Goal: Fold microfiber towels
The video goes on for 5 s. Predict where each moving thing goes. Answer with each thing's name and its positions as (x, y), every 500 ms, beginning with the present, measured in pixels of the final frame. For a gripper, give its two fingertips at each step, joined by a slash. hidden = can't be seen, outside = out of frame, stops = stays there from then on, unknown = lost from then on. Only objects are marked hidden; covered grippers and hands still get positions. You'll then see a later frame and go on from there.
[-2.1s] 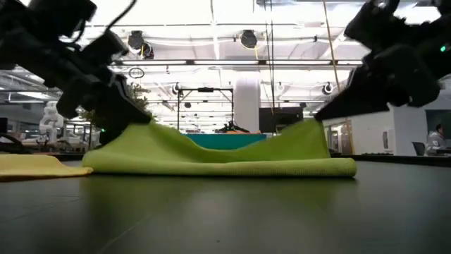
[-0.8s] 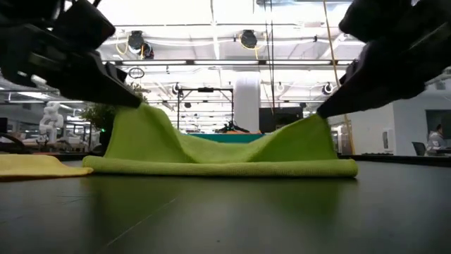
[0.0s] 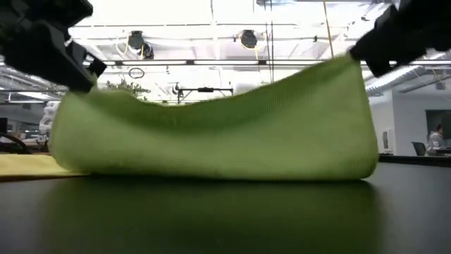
green microfiber towel: (223, 135) (211, 149) (211, 155) (210, 161) (211, 166) stops
left gripper: (89, 92)/(94, 86) (111, 125)/(115, 120) (126, 131)/(129, 127) (136, 134)/(141, 130) (146, 117)/(154, 112) (168, 81)/(172, 77) (177, 71)/(180, 68) (183, 87)/(186, 83) (194, 75)/(196, 71) (197, 72)/(199, 67) (197, 71)/(201, 68)
right gripper: (354, 59)/(350, 52) (327, 130)/(324, 125) (319, 141)/(316, 136) (311, 144)/(307, 138) (300, 122)/(296, 117) (291, 100)/(288, 96) (287, 93)/(284, 90) (281, 95)/(279, 91) (273, 79)/(271, 73) (275, 74)/(273, 67) (280, 74)/(278, 66)

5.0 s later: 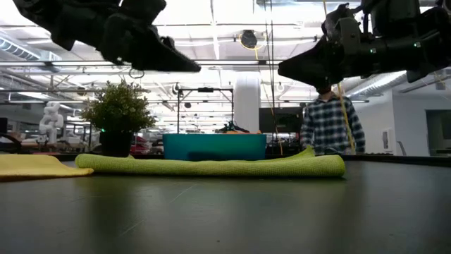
green microfiber towel: (211, 166) (211, 166) (211, 166) (211, 166) (211, 166) (211, 166) (211, 166) (217, 165) (228, 164) stops
left gripper: (197, 71)/(201, 68) (195, 66)/(199, 62) (129, 95)/(147, 92) (106, 113)/(127, 110) (80, 146)/(106, 142) (144, 174)/(163, 163) (99, 158)/(125, 155) (100, 148)/(123, 151) (91, 118)/(113, 117) (78, 68)/(95, 63) (82, 54)/(93, 48)
right gripper: (280, 74)/(278, 66) (272, 63)/(271, 54) (292, 27)/(299, 11) (278, 60)/(278, 51) (255, 87)/(252, 80) (286, 122)/(281, 116) (303, 170)/(295, 167) (301, 159)/(293, 154) (264, 123)/(258, 118) (207, 98)/(203, 93) (187, 115)/(183, 111)

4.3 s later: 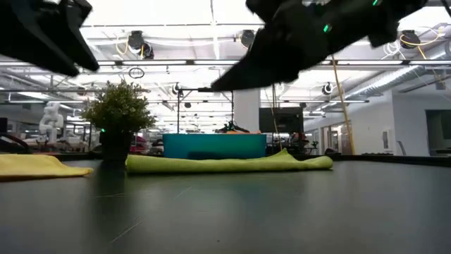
green microfiber towel: (228, 164) (228, 164) (228, 164) (228, 164) (228, 164) (228, 164) (226, 164) (215, 158) (206, 153) (208, 140) (209, 133)
left gripper: (76, 74)/(97, 69) (80, 59)/(94, 54) (84, 45)/(91, 39) (85, 39)/(89, 32) (84, 39)/(88, 32) (84, 39)/(88, 32) (77, 38)/(82, 31) (60, 67)/(84, 65) (92, 130)/(115, 119) (128, 148)/(134, 128) (141, 140)/(142, 117)
right gripper: (215, 91)/(211, 86) (195, 108)/(191, 104) (176, 126)/(171, 121) (162, 143)/(157, 138) (151, 160)/(147, 155) (159, 168)/(154, 162) (162, 173)/(158, 166) (160, 159)/(156, 152) (164, 148)/(160, 141) (189, 114)/(186, 109) (204, 99)/(202, 92)

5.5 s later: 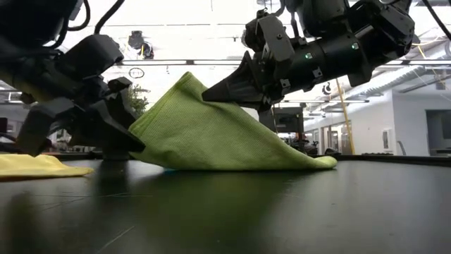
green microfiber towel: (209, 133) (209, 133) (210, 135) (211, 137) (211, 138) (210, 133) (209, 128) (204, 123) (210, 129) (219, 141) (232, 157)
left gripper: (144, 148)/(139, 131) (144, 148)/(139, 137) (148, 116)/(148, 102) (153, 89)/(158, 74) (160, 89)/(164, 77) (154, 100)/(157, 88) (148, 111)/(150, 99) (125, 112)/(128, 100) (152, 101)/(153, 89) (180, 109)/(181, 100) (198, 139)/(202, 132)
right gripper: (204, 100)/(202, 94) (206, 102)/(204, 95) (228, 95)/(236, 93) (235, 100)/(248, 96) (187, 139)/(197, 109) (187, 114)/(197, 90) (187, 88)/(197, 72) (183, 78)/(197, 64) (232, 93)/(239, 82) (269, 122)/(272, 115) (281, 154)/(286, 148)

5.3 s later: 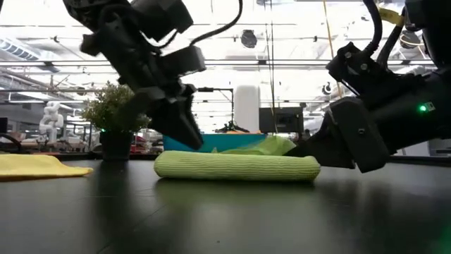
left gripper: (197, 149)/(203, 143) (181, 124)/(190, 119) (176, 132)/(189, 122) (181, 158)/(199, 137) (172, 166)/(193, 136) (185, 182)/(204, 147) (199, 177)/(211, 147) (205, 175)/(204, 153) (206, 167)/(204, 148) (207, 157)/(205, 139) (205, 153)/(203, 135)
right gripper: (283, 157)/(288, 150) (281, 137)/(285, 132) (281, 119)/(282, 114) (283, 114)/(281, 109) (283, 114)/(281, 108) (284, 114)/(282, 108) (283, 113)/(282, 107) (263, 87)/(262, 77) (259, 112)/(259, 95) (259, 150)/(260, 124) (260, 168)/(267, 139)

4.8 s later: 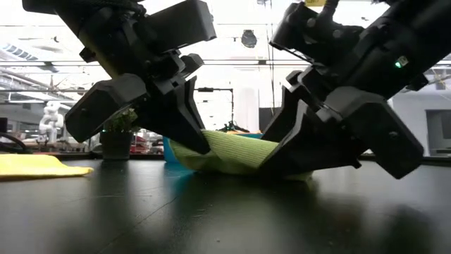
green microfiber towel: (238, 157) (240, 155) (219, 109) (215, 88) (218, 101) (222, 113) (223, 110) (226, 110) (228, 120) (230, 127) (233, 131)
left gripper: (207, 152)/(206, 134) (202, 155)/(199, 136) (188, 73)/(189, 63) (196, 62)/(197, 55) (202, 77)/(203, 71) (207, 92)/(208, 86) (209, 89)/(211, 84) (212, 90)/(213, 85) (210, 106)/(211, 101) (195, 111)/(198, 105) (179, 89)/(184, 83)
right gripper: (259, 172)/(261, 142) (262, 161)/(276, 134) (235, 76)/(243, 65) (227, 64)/(229, 58) (228, 82)/(231, 76) (230, 100)/(233, 94) (232, 94)/(235, 89) (235, 92)/(238, 87) (235, 105)/(238, 100) (235, 113)/(236, 108) (235, 90)/(235, 83)

